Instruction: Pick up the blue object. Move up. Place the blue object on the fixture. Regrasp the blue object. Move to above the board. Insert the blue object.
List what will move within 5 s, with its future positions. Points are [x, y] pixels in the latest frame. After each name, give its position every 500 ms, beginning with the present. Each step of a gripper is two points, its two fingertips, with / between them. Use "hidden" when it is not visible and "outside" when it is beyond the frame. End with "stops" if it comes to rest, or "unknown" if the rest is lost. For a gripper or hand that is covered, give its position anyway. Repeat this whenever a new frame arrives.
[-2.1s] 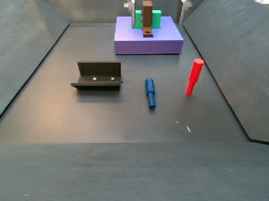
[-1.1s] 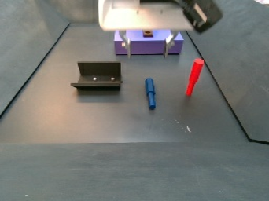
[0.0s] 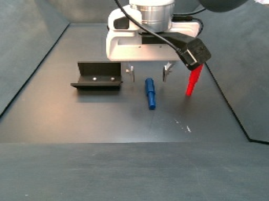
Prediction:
blue peg: [150, 93] [150, 93] [151, 93] [150, 93] [148, 91] [149, 90] [150, 85] [150, 78] [145, 71] [131, 61] [117, 52]
gripper: [132, 80]/[161, 80] [133, 84]/[162, 84] [134, 85]/[163, 84] [142, 84]/[155, 84] [141, 84]/[154, 84] [141, 81]/[153, 81] [139, 79]/[152, 79] [142, 67]/[156, 68] [138, 65]/[151, 65] [122, 50]/[137, 52] [111, 39]/[125, 41]

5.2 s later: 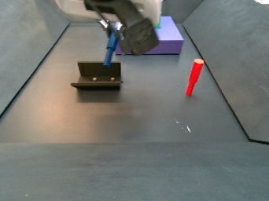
blue peg: [111, 49] [105, 52] [101, 56] [100, 61] [98, 62] [98, 62] [99, 63] [101, 64] stops
gripper: [107, 34]/[121, 37] [98, 34]/[111, 37] [99, 47]/[112, 49] [96, 51]/[109, 54] [93, 51]/[106, 53] [93, 50]/[106, 52] [94, 51]/[107, 53] [95, 51]/[108, 53] [88, 52]/[117, 55] [82, 35]/[113, 39] [78, 27]/[111, 28]

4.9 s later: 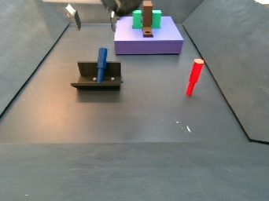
gripper: [78, 27]/[111, 29] [75, 29]/[110, 28] [74, 28]/[107, 30] [82, 38]/[113, 39] [84, 40]/[115, 42] [85, 51]/[115, 53] [86, 54]/[116, 57] [89, 57]/[118, 60] [88, 57]/[118, 60] [96, 57]/[109, 59] [96, 55]/[109, 56]

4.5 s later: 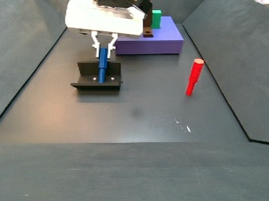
blue peg: [103, 65] [103, 64] [103, 63] [102, 52] [94, 2] hidden hidden hidden hidden hidden hidden
gripper: [96, 57]/[109, 59] [96, 55]/[109, 56] [97, 52]/[110, 54] [98, 54]/[111, 55] outside outside outside outside outside outside outside

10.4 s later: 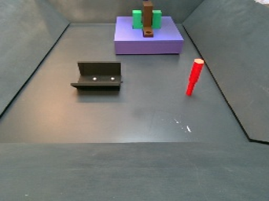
gripper: outside [137, 1]/[147, 0] [137, 4]/[146, 4] [137, 4]/[146, 3] [137, 5]/[146, 4] [137, 5]/[146, 4] [136, 1]/[145, 0] [137, 2]/[146, 1] [138, 4]/[147, 4] stops

